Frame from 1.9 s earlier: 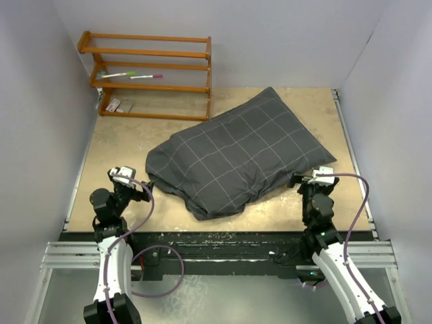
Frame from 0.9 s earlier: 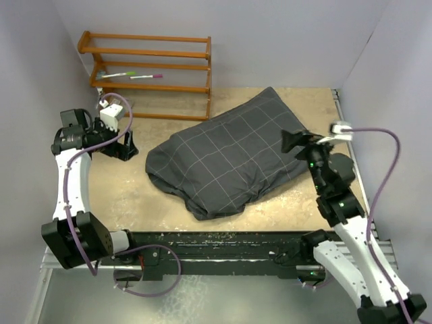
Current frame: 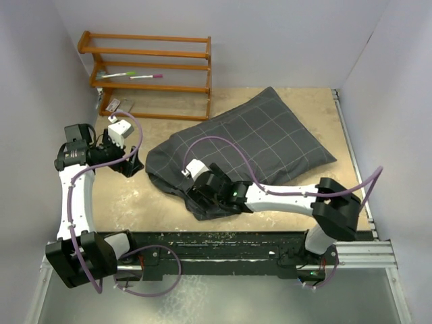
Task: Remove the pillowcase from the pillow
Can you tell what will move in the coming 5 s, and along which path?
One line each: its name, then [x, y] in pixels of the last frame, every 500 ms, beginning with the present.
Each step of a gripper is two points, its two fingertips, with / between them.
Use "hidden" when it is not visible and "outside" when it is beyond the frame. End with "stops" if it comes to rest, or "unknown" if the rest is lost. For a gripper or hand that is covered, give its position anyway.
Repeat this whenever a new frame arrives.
dark grey checked pillowcase: [238, 155] [241, 149] [238, 147] [238, 152] [239, 156] [234, 163] [238, 161] [238, 162] [245, 159] [247, 156] [250, 151]
robot's left gripper: [127, 153]/[144, 166] [133, 155]/[148, 172] [153, 158]/[163, 179] [162, 155]/[171, 173] [177, 166]/[179, 171] [171, 131]/[171, 131] [171, 134]/[171, 134] stops
robot's right gripper: [202, 197]/[217, 180] [211, 164]/[211, 163] [211, 153]/[211, 153] [218, 158]/[218, 158] [222, 160]/[222, 160] [222, 162]/[234, 154] [169, 215]/[180, 196] [162, 206]/[169, 196] [202, 197]/[216, 185] [202, 198]/[219, 181] [206, 190]/[217, 175]

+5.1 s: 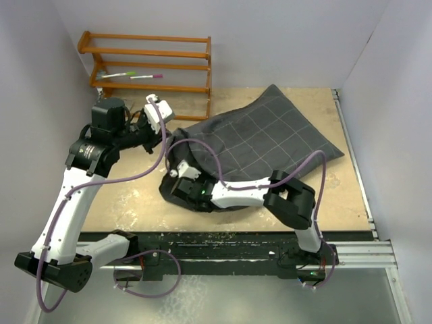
dark grey checked pillowcase: [251, 150] [238, 145] [211, 151] [202, 155] [197, 159] [205, 159] [205, 164] [205, 167] [210, 158] [215, 148] [208, 155]
white pillow with yellow edge: hidden hidden [214, 145] [201, 146] [197, 146] [203, 147] [203, 150] [198, 152] [203, 142] [208, 132] [201, 140]
robot's left gripper: [172, 133]/[172, 133] [160, 114]/[164, 119] [166, 133]/[175, 153] [152, 117]/[152, 117] [154, 99]/[154, 99] [162, 91]/[162, 91] [165, 102]/[165, 102] [157, 117]/[163, 122] [101, 81]/[125, 101] [114, 83]/[129, 102] [145, 103]/[146, 104]
robot's right gripper: [214, 181]/[218, 176] [207, 153]/[209, 152] [199, 146]/[200, 145] [196, 149]/[197, 147] [208, 147]/[209, 145] [225, 140]/[226, 138] [228, 141]/[230, 139] [220, 141]/[221, 139] [238, 125]/[239, 123] [236, 125]/[238, 123] [221, 134]/[222, 132]

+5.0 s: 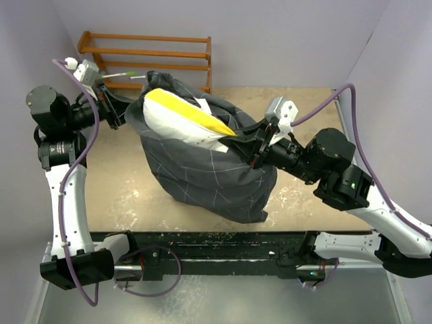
dark grey checked pillowcase: [208, 155] [211, 169] [202, 171] [194, 173] [190, 169] [194, 161] [196, 153] [185, 144] [182, 142] [184, 145] [185, 146]
white pillow with yellow edge: [200, 140] [201, 145] [190, 139] [179, 151] [174, 154] [180, 150] [184, 145] [174, 134] stops
robot's left gripper: [146, 104]/[146, 104] [150, 134]/[150, 134] [111, 83]/[134, 119] [133, 107]/[143, 142] [142, 120]/[148, 153] [153, 143]/[155, 155] [155, 128]/[155, 129] [149, 111]/[150, 113] [148, 112]/[148, 113] [147, 111]/[148, 113] [146, 109]/[146, 110]
robot's right gripper: [221, 134]/[222, 132] [226, 135]/[227, 133] [208, 128]/[209, 126] [183, 139]/[183, 137] [166, 146]/[166, 143] [168, 147]/[168, 145] [202, 140]/[219, 119] [227, 148]/[239, 133] [232, 143]/[232, 143] [249, 138]/[249, 137] [239, 158]/[245, 149]

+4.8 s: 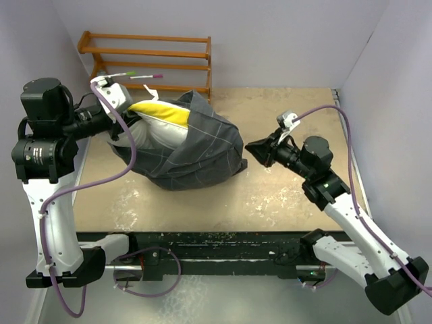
dark grey checked pillowcase: [186, 146] [185, 145] [185, 144] [189, 152] [190, 160] [182, 151] [176, 151] [180, 153] [181, 154] [182, 158] [199, 148]
white pillow with yellow edge: [172, 135] [172, 133] [171, 132] [175, 131] [176, 128] [172, 119] [171, 123] [176, 131] [177, 135] [180, 133] [214, 114]
robot's left gripper: [146, 109]/[146, 111] [146, 106]/[147, 107] [146, 105]/[146, 106] [143, 101]/[144, 102] [140, 91]/[141, 93] [119, 51]/[120, 52] [147, 99]/[148, 100] [157, 118]/[157, 119] [159, 123]/[160, 124] [158, 119]/[160, 125] [147, 114]/[162, 145]
robot's right gripper: [245, 146]/[247, 144] [243, 177]/[248, 162] [235, 154]/[237, 148] [241, 149]/[241, 149] [246, 157]/[246, 157] [249, 134]/[261, 133] [214, 112]/[236, 87] [167, 146]/[183, 115] [177, 140]/[194, 107] [174, 134]/[182, 115] [239, 94]/[240, 93]

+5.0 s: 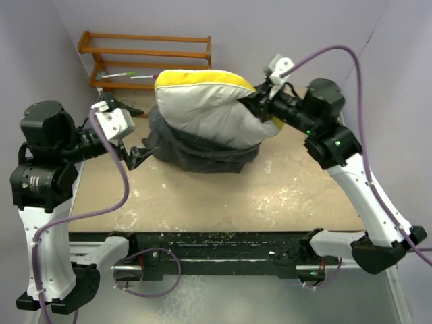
dark grey checked pillowcase: [198, 146] [219, 169] [212, 166] [205, 163] [201, 155] [175, 143] [165, 160] [175, 166] [180, 166] [180, 166] [180, 162]
white pillow with yellow edge: [213, 113] [221, 129] [219, 123] [217, 117] [228, 87] [227, 65] [277, 50] [256, 66] [215, 77] [210, 111] [234, 140]
robot's left gripper: [146, 112]/[161, 144] [153, 137]/[162, 158] [158, 155]/[164, 171] [152, 159]/[152, 159] [141, 163]/[141, 163] [114, 163]/[114, 163] [91, 165]/[91, 165] [156, 86]/[172, 104] [79, 95]/[105, 105] [82, 112]/[108, 122] [106, 141]/[128, 146]
robot's right gripper: [236, 95]/[237, 94] [241, 102]/[242, 101] [241, 90]/[242, 88] [245, 84]/[246, 83] [285, 44]/[286, 43] [318, 23]/[319, 23] [344, 7]/[346, 7] [294, 28]/[295, 28] [262, 31]/[263, 31] [274, 69]/[275, 70] [287, 113]/[306, 127]

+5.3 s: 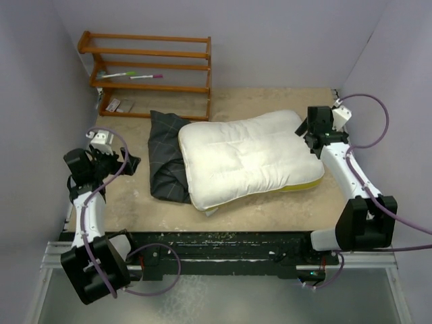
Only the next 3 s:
robot's left gripper: [119, 155]/[139, 158] [142, 159]/[159, 168] [134, 171]/[155, 177] [124, 173]/[147, 175] [129, 172]/[152, 178] [127, 174]/[149, 178] [126, 174]/[149, 177]
robot's right gripper: [305, 133]/[325, 147] [323, 130]/[346, 145] [319, 160]/[342, 173] [314, 163]/[339, 173] [295, 172]/[319, 173] [298, 168]/[323, 171] [298, 168]/[322, 171]

